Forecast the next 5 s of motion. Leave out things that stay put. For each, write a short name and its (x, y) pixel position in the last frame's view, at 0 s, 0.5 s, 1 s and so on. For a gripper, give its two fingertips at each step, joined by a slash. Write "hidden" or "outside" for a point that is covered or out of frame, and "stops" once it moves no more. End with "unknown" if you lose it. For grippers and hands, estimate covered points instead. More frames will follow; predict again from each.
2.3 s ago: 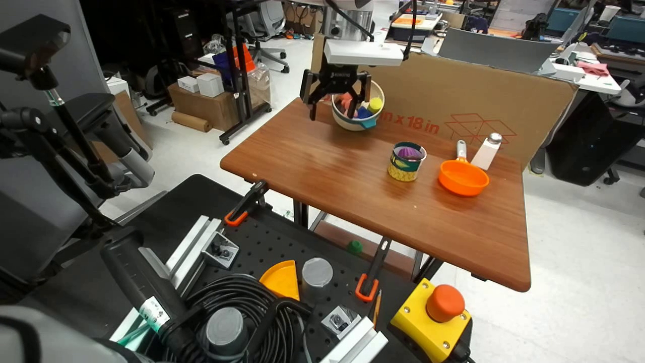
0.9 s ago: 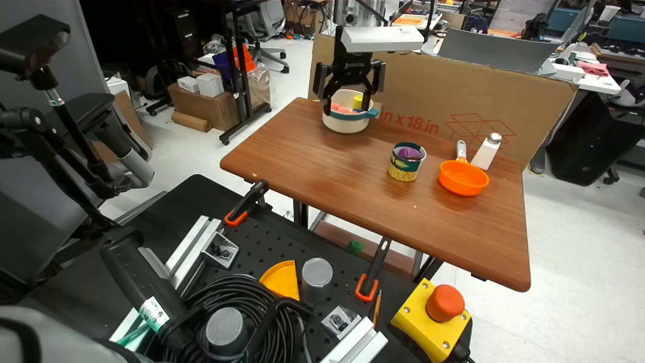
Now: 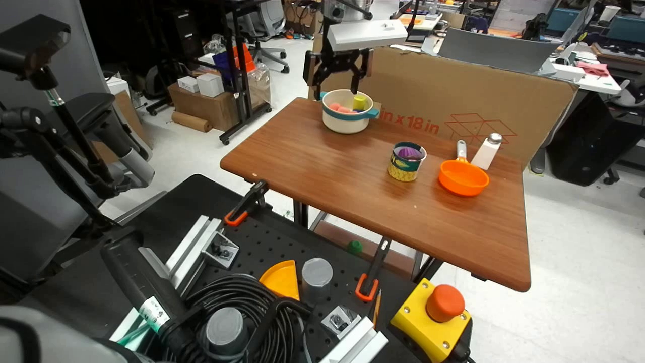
cream pot with teal handles: (347, 112) (347, 112) (347, 112) (346, 114) (344, 118) (342, 121) (340, 124) stops
pink plush toy: (341, 110) (341, 110) (340, 110) (339, 112) (337, 115) (334, 118) (332, 121) stops
yellow cylinder block: (358, 105) (360, 104) (360, 104) (359, 106) (357, 110) (356, 113) (354, 116) stops
small blue block: (354, 114) (354, 114) (354, 114) (354, 116) (353, 118) (352, 121) (350, 124) stops
gripper: (352, 93)/(319, 99) (349, 108)/(316, 114) (348, 117)/(316, 122) (342, 124)/(311, 131) (338, 118)/(307, 127) (335, 120)/(304, 130) (330, 126)/(300, 137) (326, 126)/(295, 138) (326, 122)/(295, 136) (328, 114)/(296, 127) (351, 87)/(317, 99)

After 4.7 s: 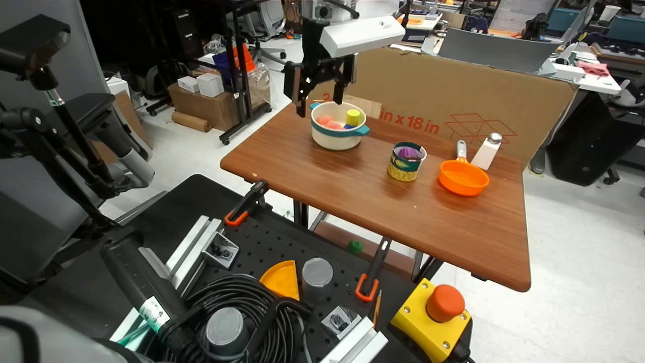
yellow cylinder block: (352, 120) (352, 120) (352, 120) (352, 120) (352, 120) (352, 120) (350, 120) (341, 118) (337, 116) (334, 115) (340, 117)
gripper: (337, 102)/(304, 114) (357, 85)/(323, 96) (354, 104)/(320, 111) (353, 109)/(320, 115) (357, 106)/(324, 113) (358, 108)/(326, 115) (358, 111)/(325, 117) (352, 118)/(330, 122) (342, 123)/(339, 123) (343, 122)/(338, 123) (354, 117)/(332, 121)

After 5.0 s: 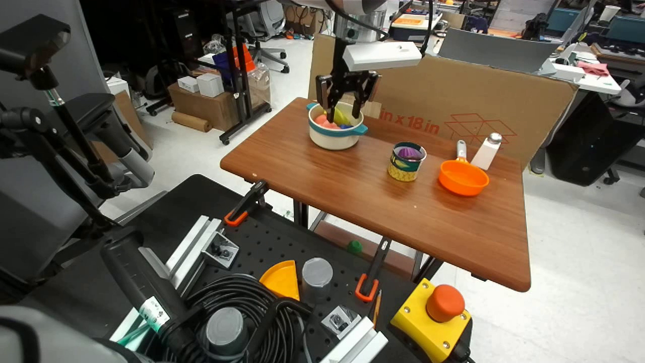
pink plush toy: (328, 123) (329, 124) (330, 124) (330, 124) (330, 124) (331, 124) (333, 124) (330, 120) (328, 116) (327, 108) (340, 88)
gripper: (354, 117)/(332, 121) (360, 109)/(327, 115) (358, 108)/(326, 114) (349, 109)/(317, 115) (349, 110)/(317, 116) (345, 118)/(319, 122) (336, 125)/(328, 127) (334, 125)/(331, 125) (331, 113)/(327, 114) (330, 105)/(327, 105) (334, 88)/(330, 89)

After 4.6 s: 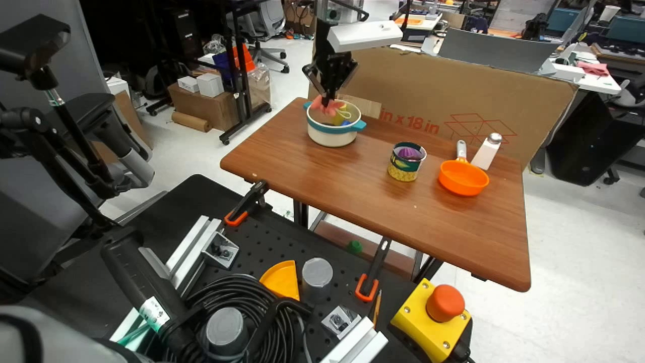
pink plush toy: (326, 106) (344, 83) (361, 61) (398, 70) (448, 82) (472, 106) (465, 122) (470, 127) (456, 154) (450, 165) (450, 165)
gripper: (330, 104)/(327, 104) (336, 82)/(333, 83) (365, 58)/(361, 59) (398, 65)/(394, 66) (456, 78)/(451, 79) (483, 103)/(477, 103) (469, 124)/(464, 123) (476, 126)/(471, 125) (488, 127)/(467, 124) (502, 123)/(454, 115) (473, 107)/(424, 102)

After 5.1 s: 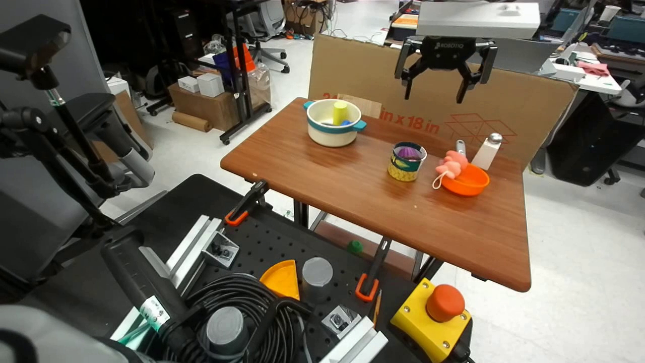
gripper: (457, 101)/(410, 98) (412, 77)/(369, 81) (369, 61)/(331, 69) (356, 80)/(321, 87) (360, 99)/(327, 105) (357, 105)/(324, 111) (356, 107)/(324, 112) (349, 104)/(318, 110) (347, 107)/(317, 113) (358, 104)/(327, 112) (362, 109)/(331, 116)

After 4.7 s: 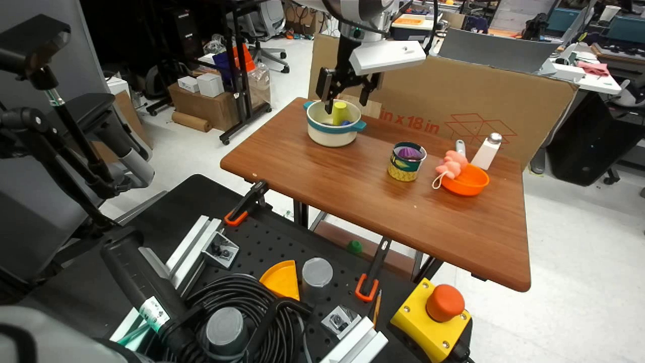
gripper: (361, 104)/(330, 112) (362, 110)/(331, 118) (362, 107)/(330, 115) (349, 96)/(318, 104) (344, 96)/(314, 104) (343, 104)/(313, 111) (351, 109)/(321, 115) (353, 112)/(323, 118) (354, 109)/(324, 117) (360, 104)/(329, 114) (361, 105)/(329, 115)

